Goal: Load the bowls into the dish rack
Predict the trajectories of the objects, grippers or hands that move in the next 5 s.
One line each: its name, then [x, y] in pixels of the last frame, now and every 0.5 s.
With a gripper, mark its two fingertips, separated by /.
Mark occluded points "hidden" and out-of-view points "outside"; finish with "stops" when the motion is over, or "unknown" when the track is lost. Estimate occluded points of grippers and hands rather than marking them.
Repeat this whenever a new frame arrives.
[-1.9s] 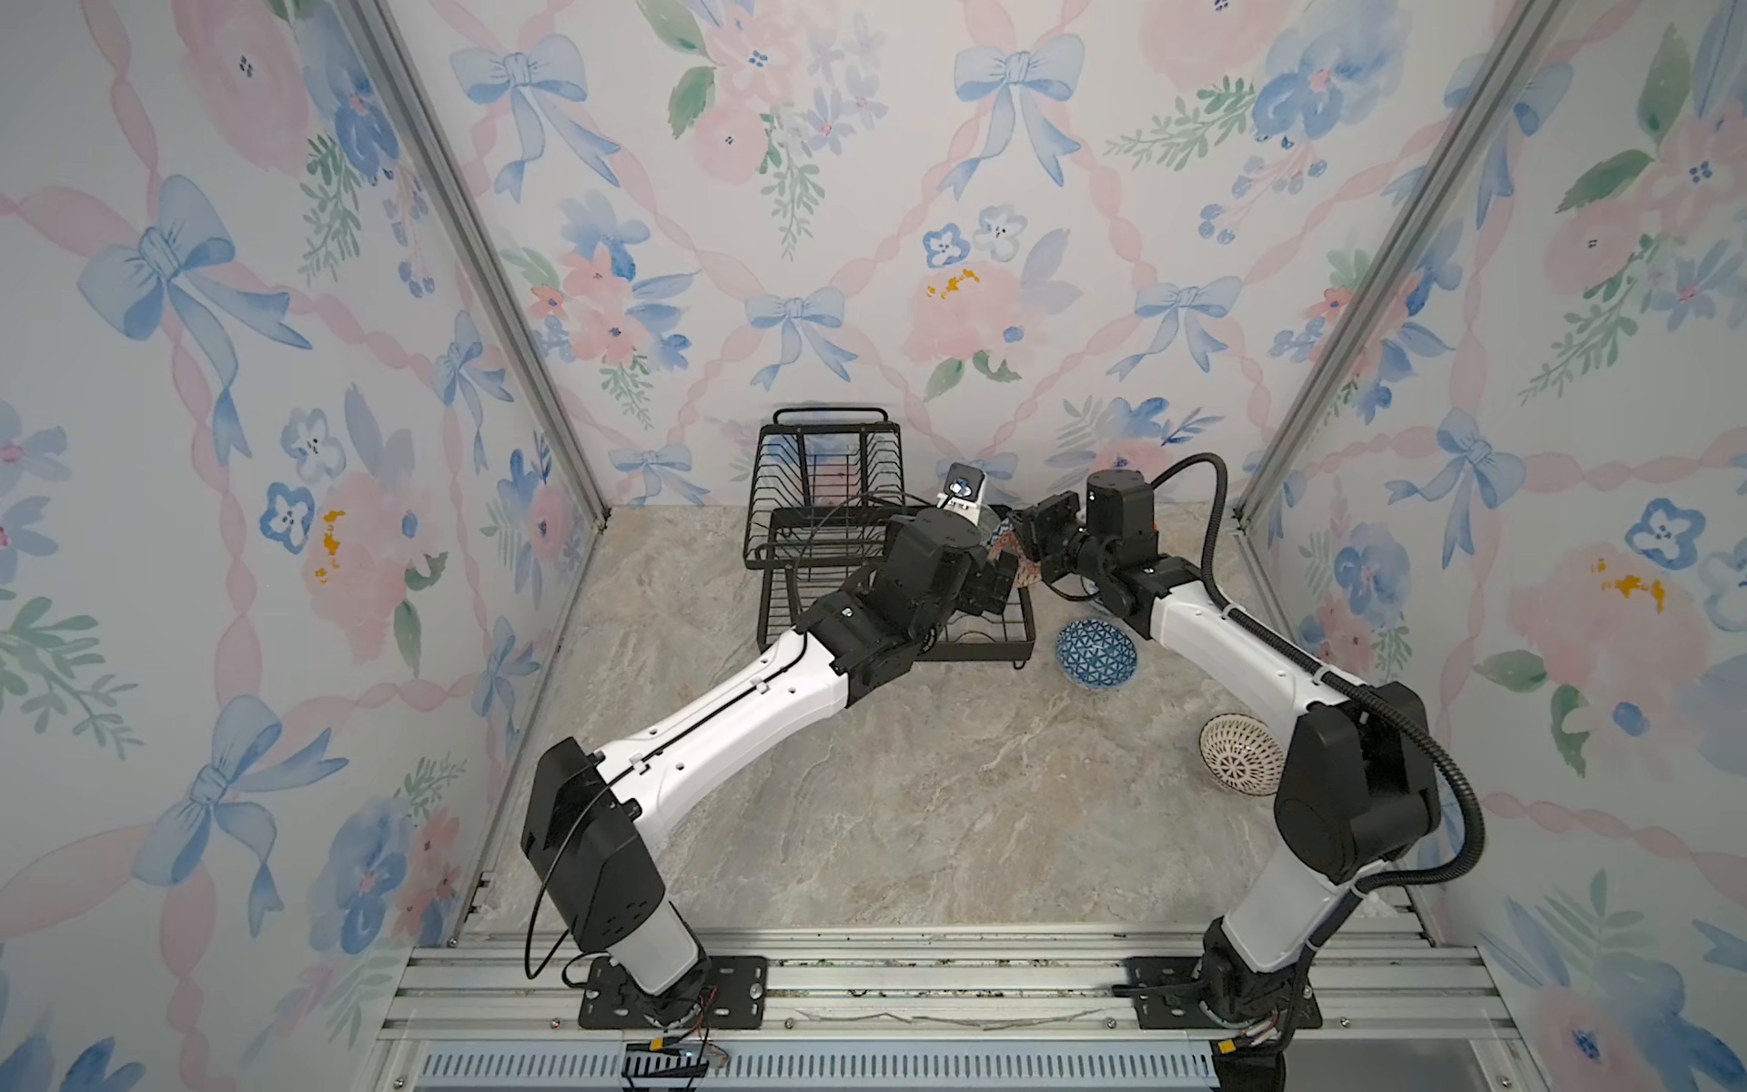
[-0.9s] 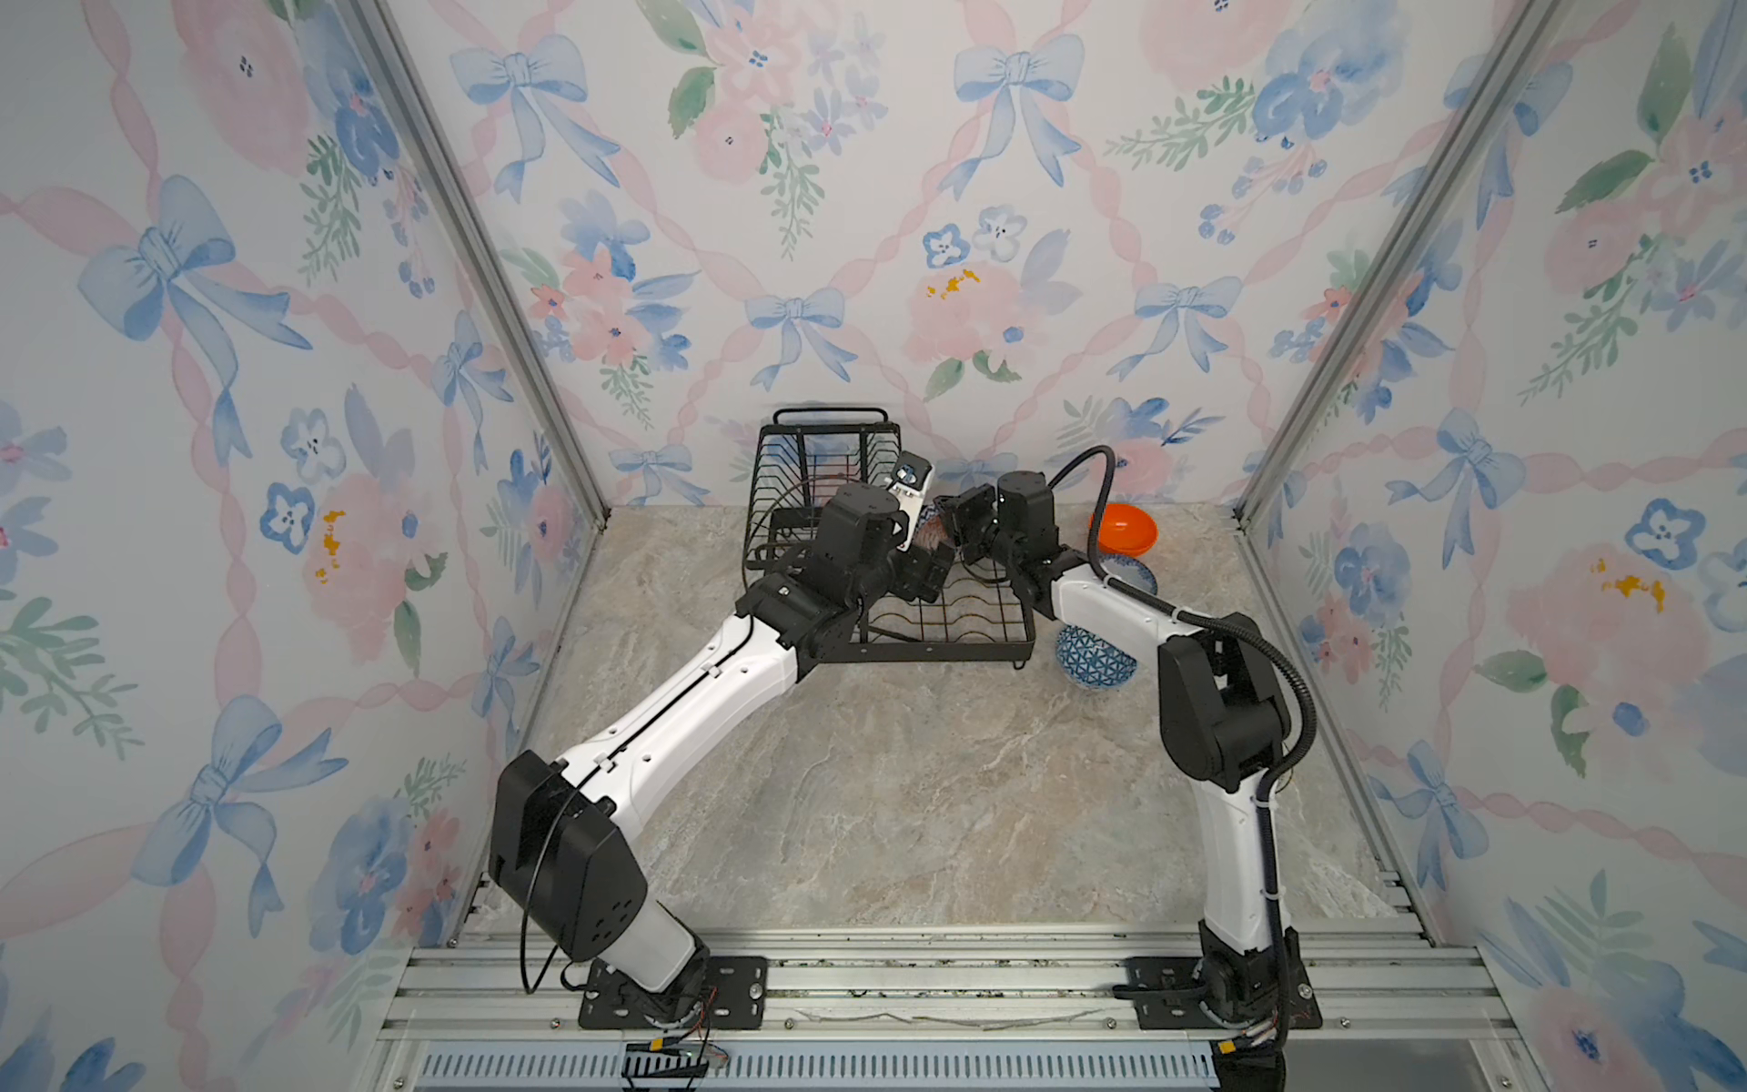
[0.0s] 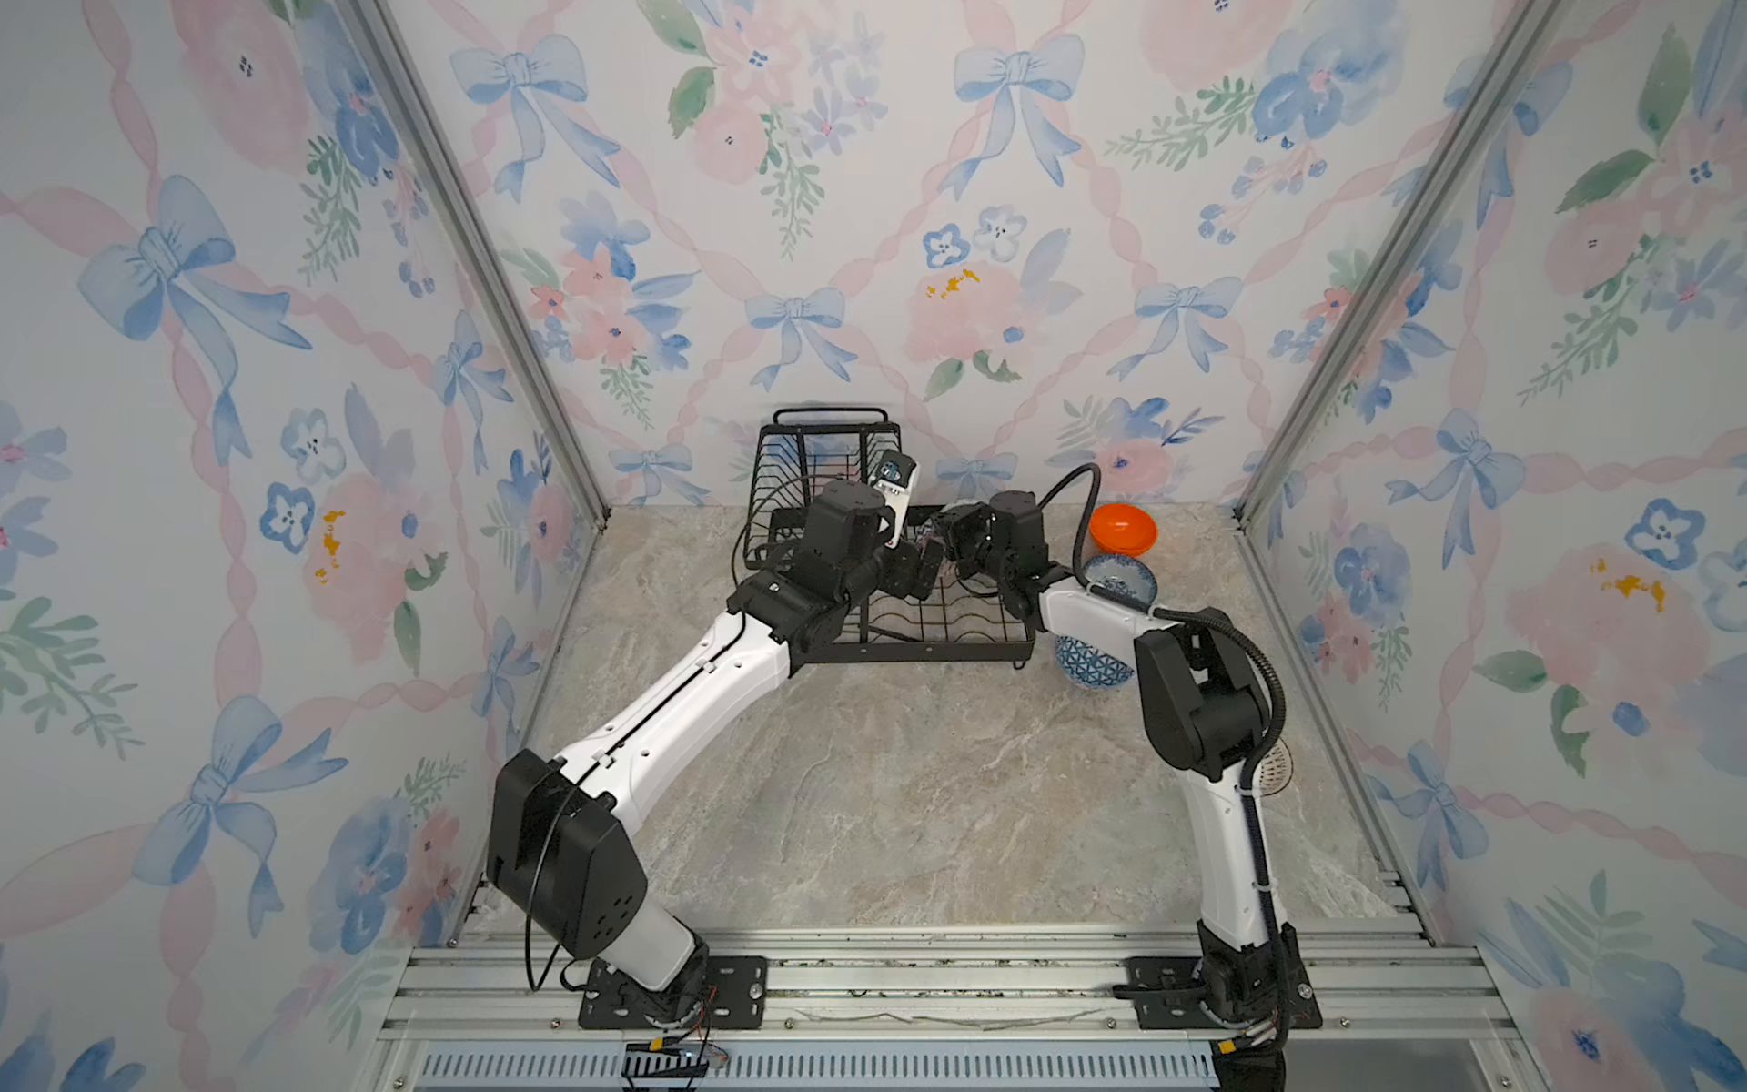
robot's right gripper: [934, 515]/[934, 517] [908, 508]/[909, 511] [893, 509]/[893, 512] [887, 506]/[887, 509] [884, 499]/[884, 501] [887, 488]/[887, 490] [887, 499]/[887, 501] [887, 502]/[887, 504] stops

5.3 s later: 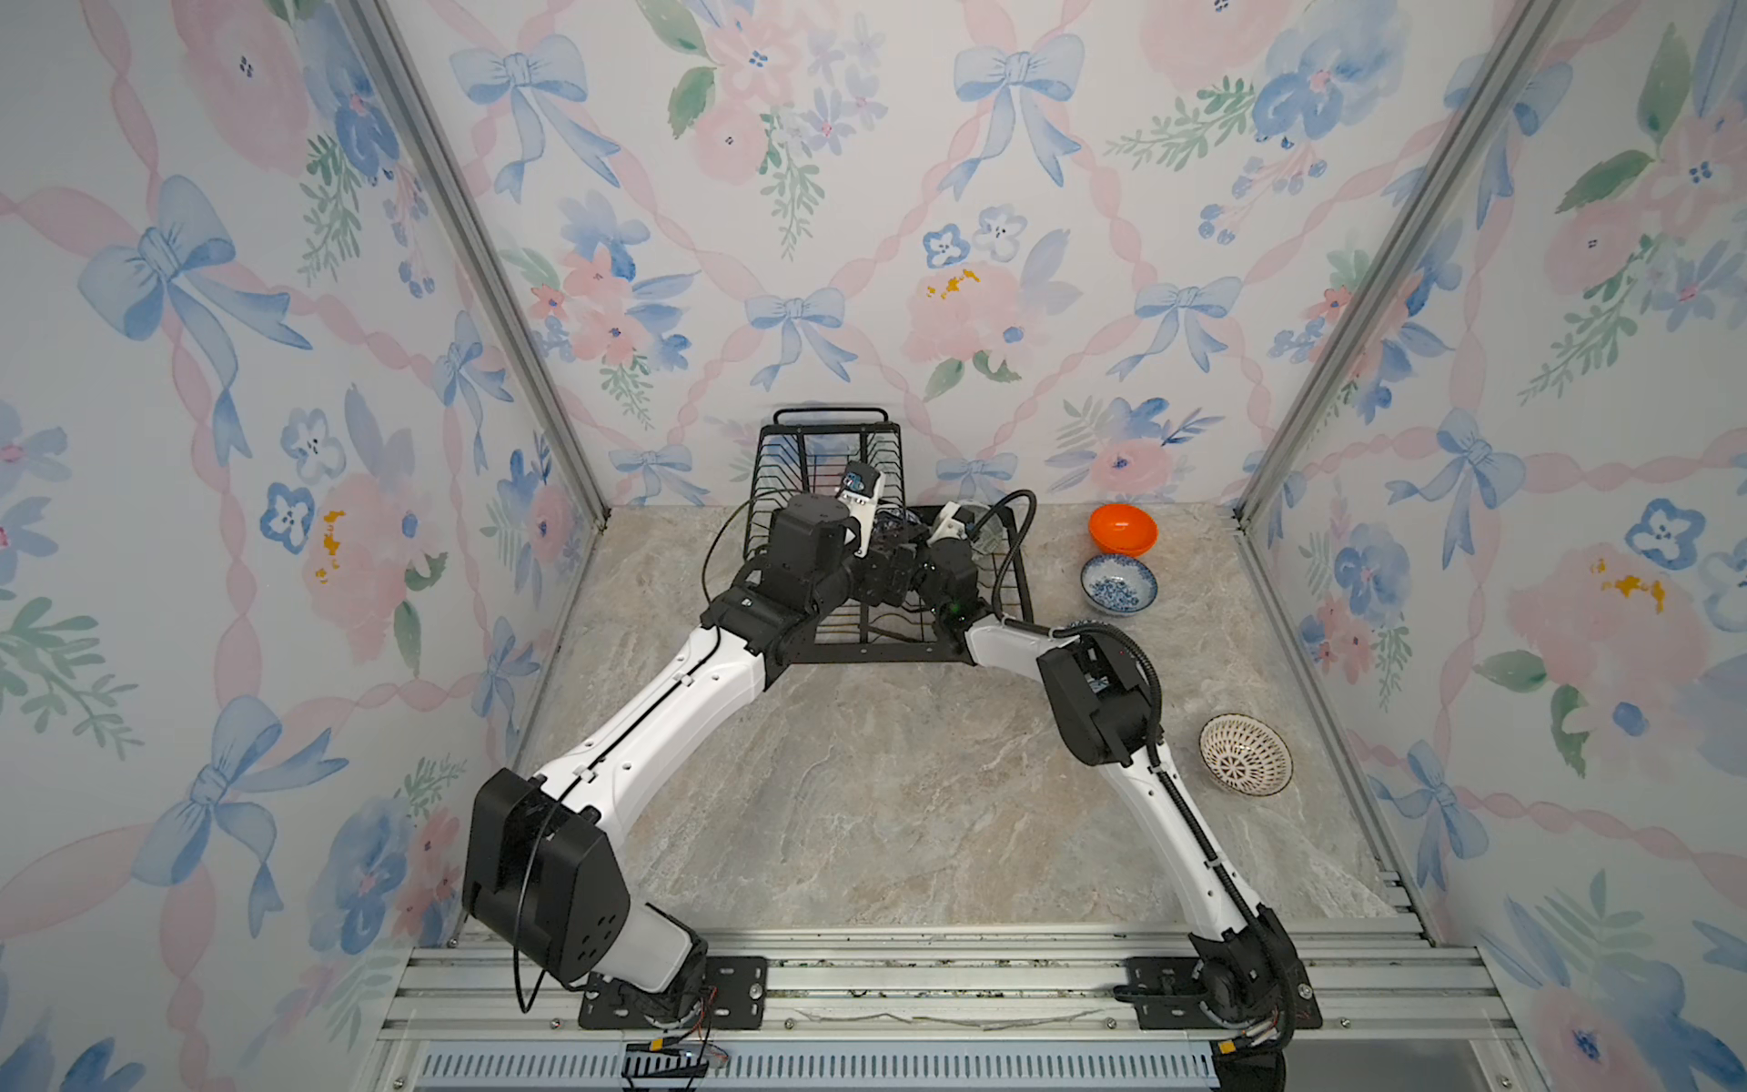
robot's left gripper: [843, 527]/[913, 551] [844, 527]/[913, 551] [844, 527]/[913, 551] [845, 527]/[914, 550] [845, 527]/[914, 550] [845, 527]/[914, 550] [841, 531]/[911, 554] [837, 539]/[907, 562] [895, 563]/[960, 601] [953, 585]/[1019, 621] [974, 613]/[1039, 646]
robot's right gripper: [878, 513]/[878, 517] [879, 515]/[880, 520] [880, 516]/[882, 525] [883, 512]/[885, 524] [885, 505]/[888, 519] [899, 497]/[903, 514] [925, 485]/[929, 503] [956, 469]/[969, 497] [978, 480]/[1015, 512] [1069, 542]/[1123, 577] [1112, 635]/[1171, 670]

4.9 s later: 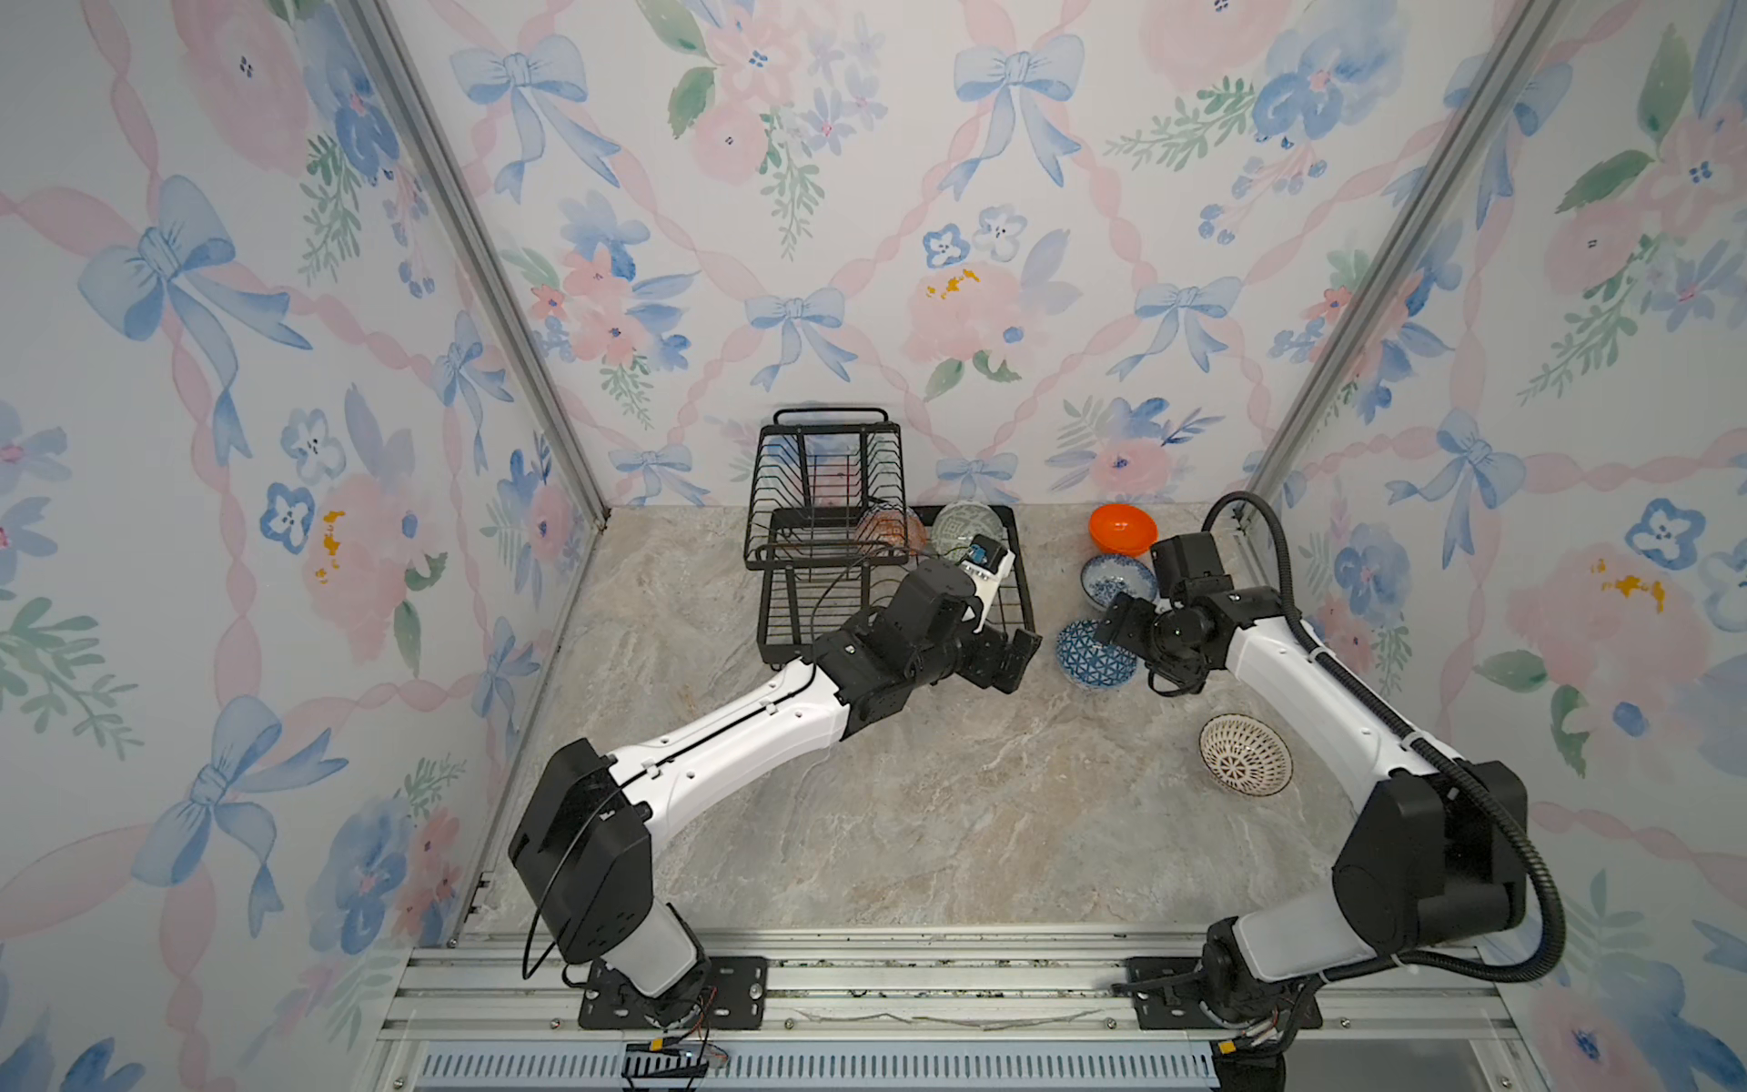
dark blue patterned bowl: [1095, 652] [1095, 652] [1095, 652] [1095, 652] [1090, 650] [1091, 639] [1087, 606] [1062, 584] stops
robot's left gripper: [972, 608]/[1038, 642] [985, 611]/[1049, 644] [994, 597]/[1057, 631] [987, 588]/[1048, 621] [978, 604]/[1040, 636] [986, 624]/[1053, 641] [1010, 620]/[1078, 614] [1004, 610]/[1053, 589] [1019, 597]/[1038, 589] stops
robot's right gripper: [1104, 632]/[1165, 666] [1104, 668]/[1161, 699] [1111, 664]/[1150, 683] [1118, 671]/[1136, 679] [1125, 665]/[1128, 666] [1126, 653]/[1129, 654] [1132, 618]/[1135, 619] [1093, 596]/[1096, 597] [1094, 589]/[1098, 590] [1095, 589]/[1099, 590] [1074, 578]/[1098, 589]

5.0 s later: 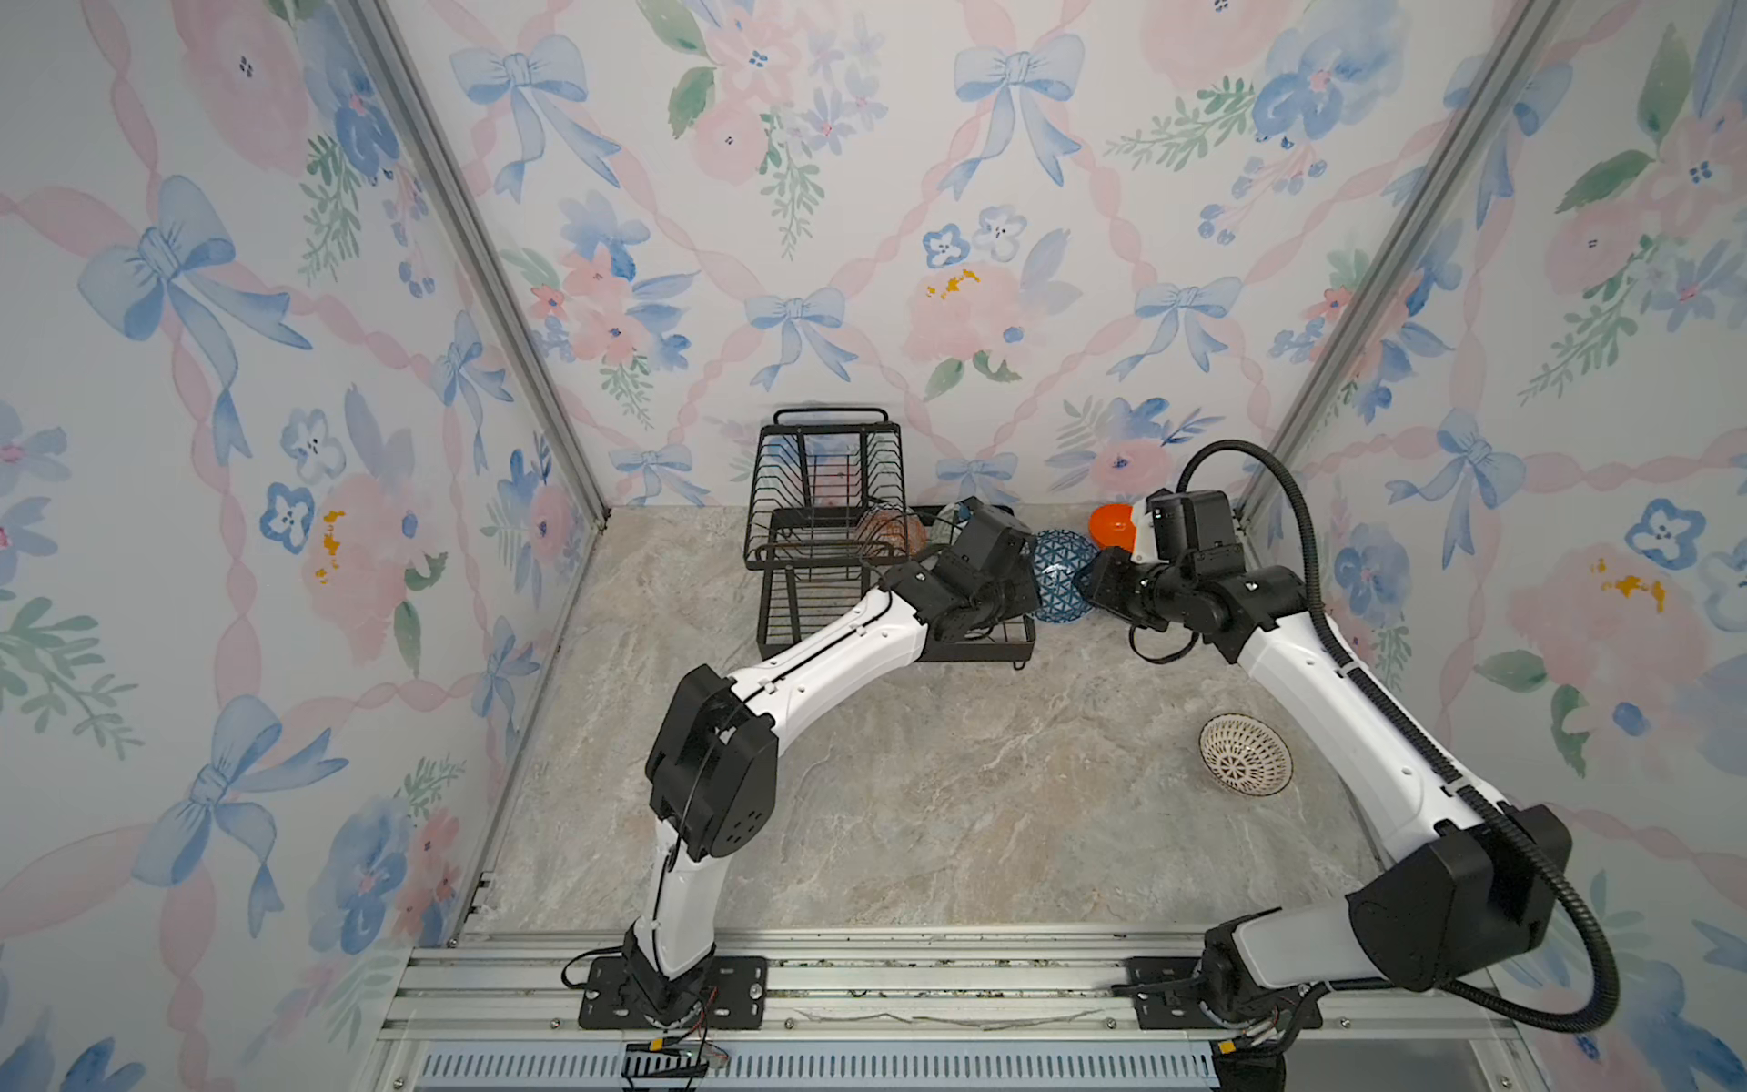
dark blue patterned bowl: [1062, 573] [1064, 554] [1063, 526] [1056, 503] [1054, 524] [1049, 517] [1044, 510] [1041, 509] [1047, 509] [1048, 509] [1020, 520]
robot's left gripper: [1023, 589]/[1026, 588] [1024, 567]/[1027, 566] [1015, 534]/[1018, 534] [1008, 503]/[1012, 503] [1008, 520]/[1012, 520] [1007, 511]/[1011, 511] [1000, 507]/[1004, 507] [995, 507]/[1003, 506] [973, 502]/[1019, 501] [934, 520]/[1014, 518] [925, 537]/[1003, 541]
robot's right gripper: [1074, 578]/[1098, 589] [1087, 550]/[1142, 585] [1112, 508]/[1151, 561] [1116, 455]/[1126, 524] [1089, 422]/[1081, 495] [1067, 445]/[1059, 484] [1057, 464]/[1055, 473] [1048, 461]/[1047, 465] [1048, 475]/[1048, 478] [1065, 465]/[1064, 468] [1033, 487]/[1032, 489]

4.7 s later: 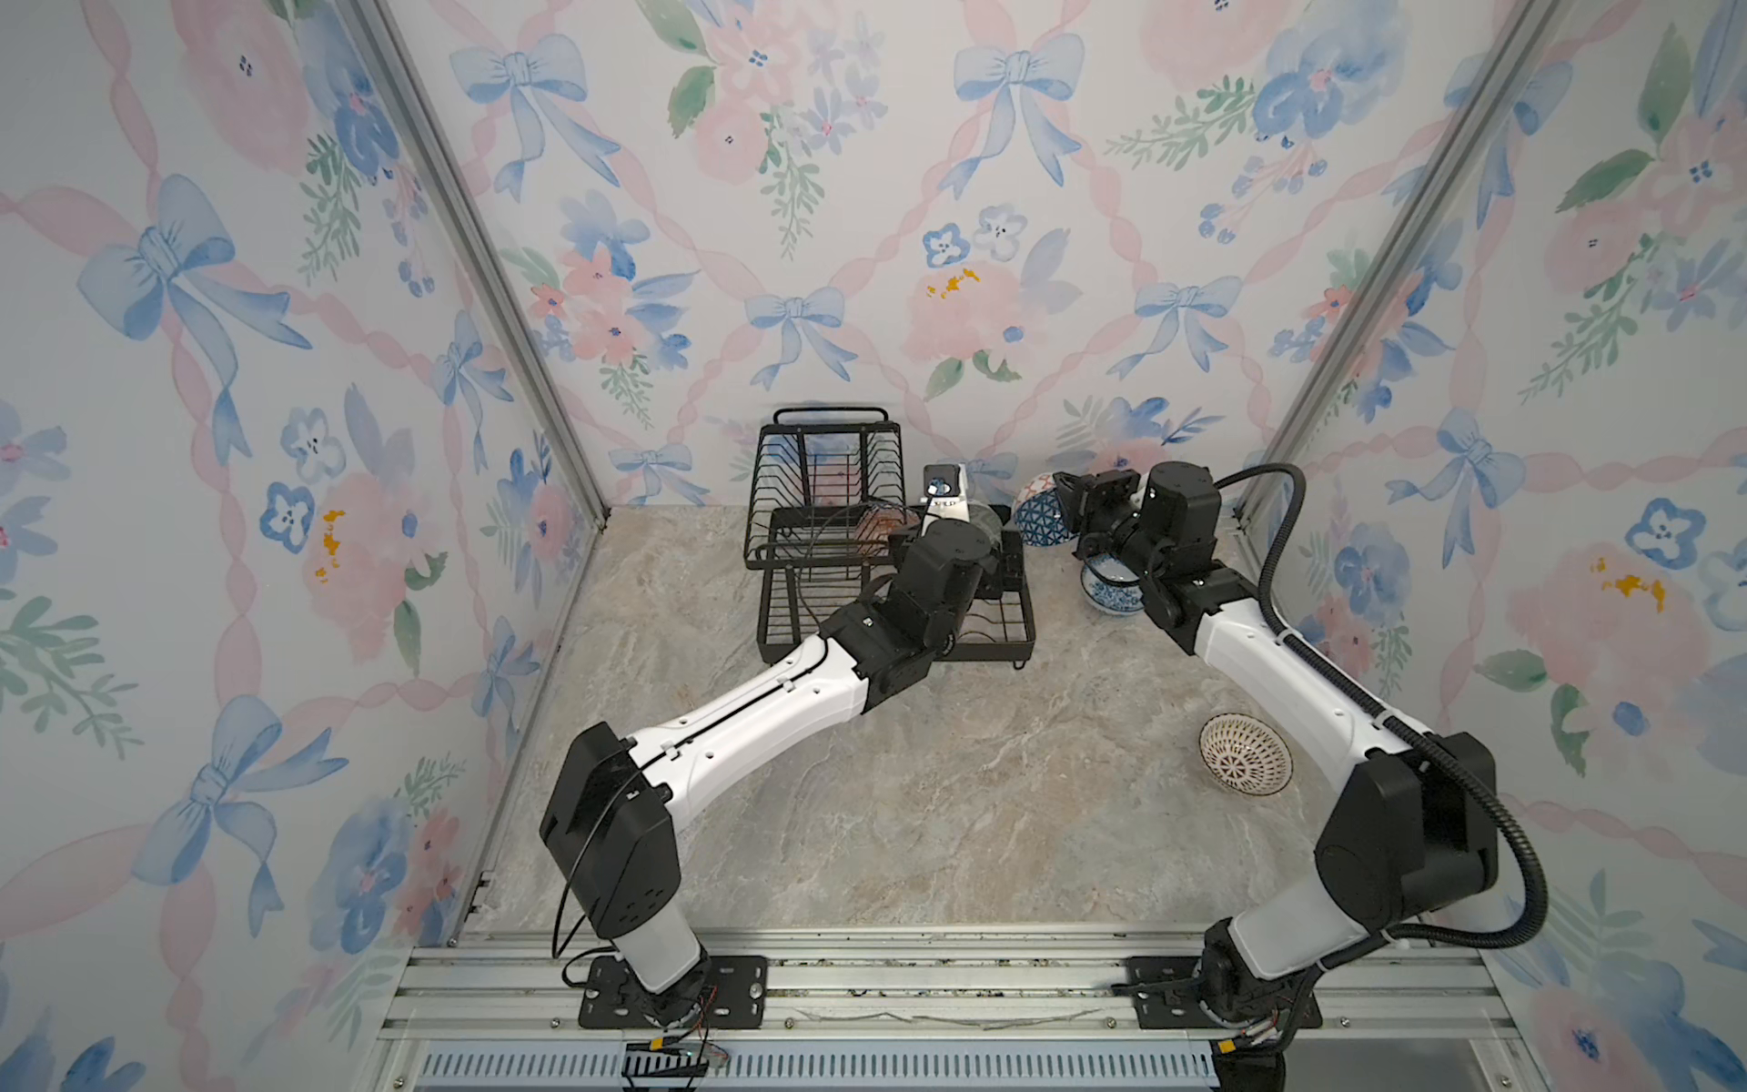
dark blue patterned bowl: [1043, 511] [1005, 527] [983, 557] hidden hidden hidden hidden hidden hidden hidden hidden
robot's left gripper: [934, 525]/[1013, 526] [908, 542]/[983, 544] [912, 546]/[986, 549] [924, 541]/[997, 549] [928, 536]/[1001, 548] [928, 538]/[999, 550] [928, 543]/[1000, 554] [922, 559]/[993, 571] [913, 553]/[985, 565] stops
robot's right gripper: [1056, 476]/[1055, 478] [1012, 496]/[1012, 498] [974, 530]/[974, 532] [958, 534]/[958, 536] [957, 527]/[957, 529] [960, 532]/[960, 534] [965, 541]/[965, 543] [966, 544]/[966, 548] stops

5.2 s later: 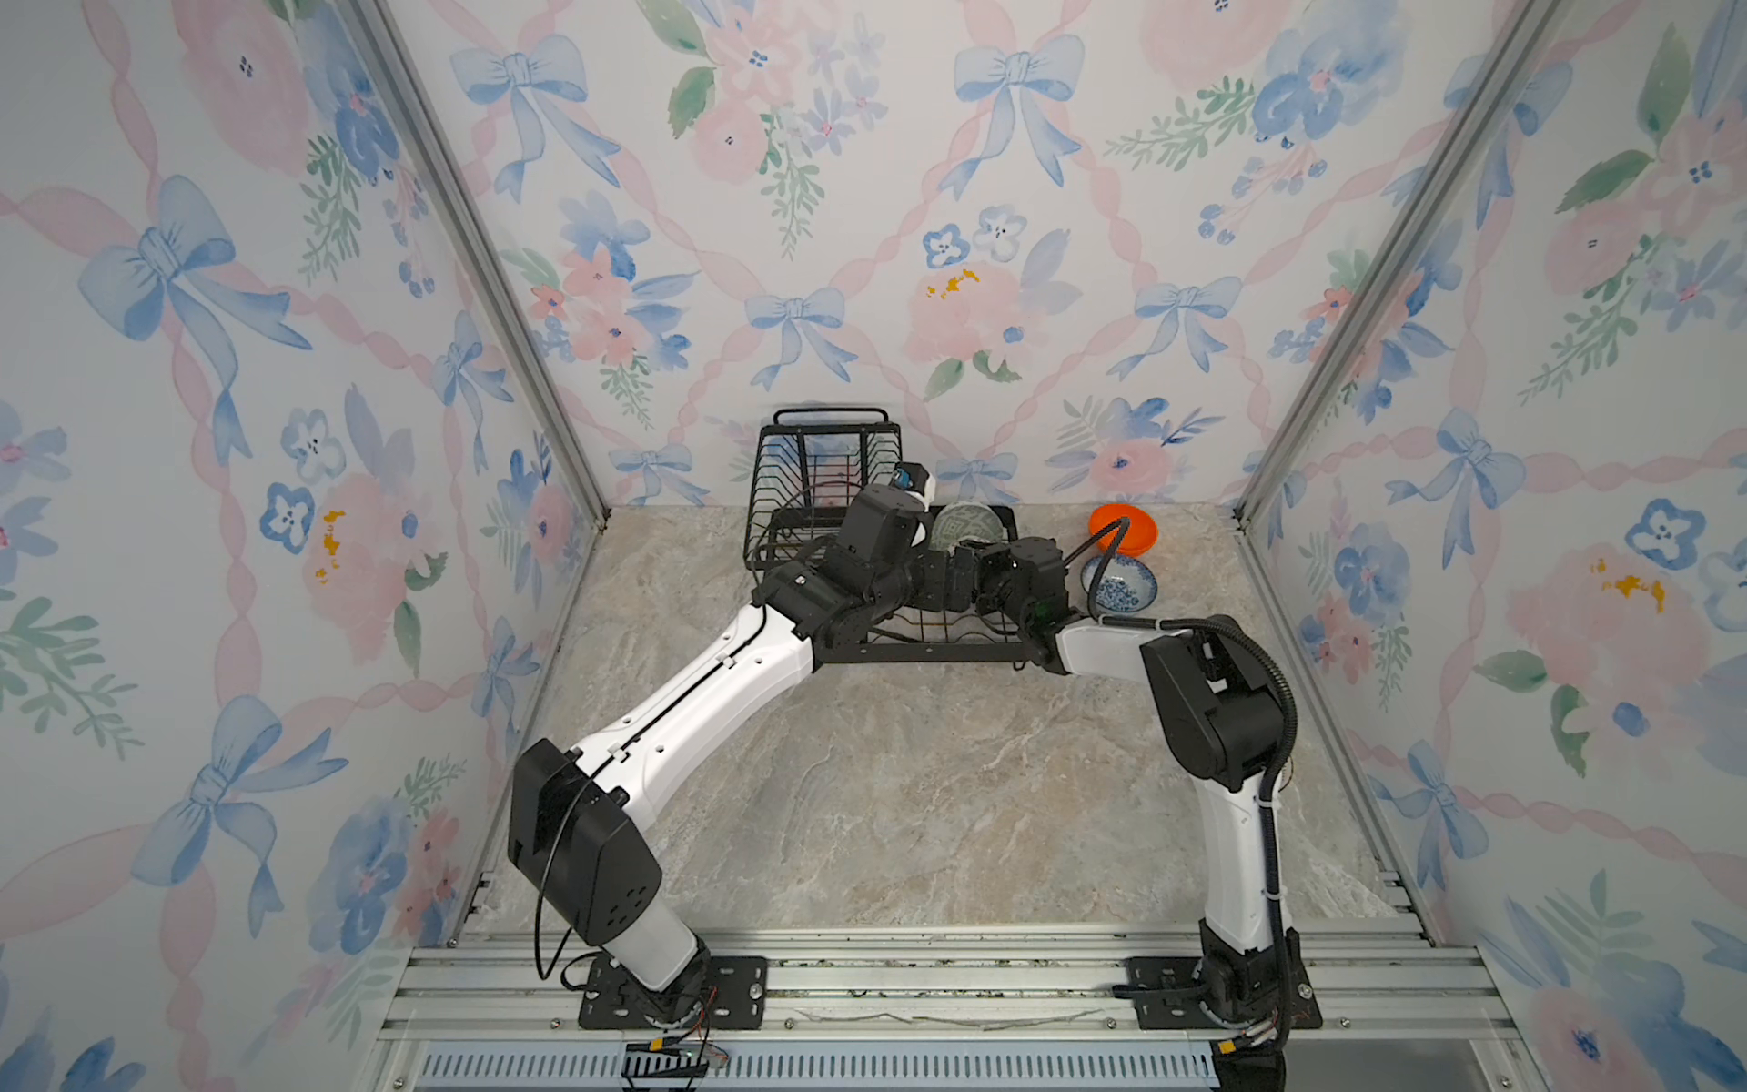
blue and white floral bowl: [1119, 581] [1119, 581] [1119, 581] hidden [1119, 581] [1119, 581] [1119, 581] [1119, 581] [1116, 588] [1101, 610] [1085, 601]
robot's left gripper: [902, 554]/[974, 565] [902, 554]/[974, 565] [905, 550]/[977, 561] [939, 552]/[1012, 566] [998, 553]/[1072, 571] [1034, 565]/[1104, 582] [1034, 565]/[1104, 582] [1018, 583]/[1087, 599] [1009, 584]/[1077, 598] [1003, 590]/[1072, 594] [990, 605]/[1057, 600]
robot's right gripper: [964, 542]/[964, 560] [970, 539]/[971, 567] [979, 530]/[981, 562] [1022, 493]/[1028, 546] [1127, 524]/[1151, 579] [1158, 592]/[1192, 644] [1142, 590]/[1169, 627] [1132, 599]/[1149, 622] [1130, 609]/[1134, 614] [1115, 643]/[1117, 646] [1104, 627]/[1107, 630]

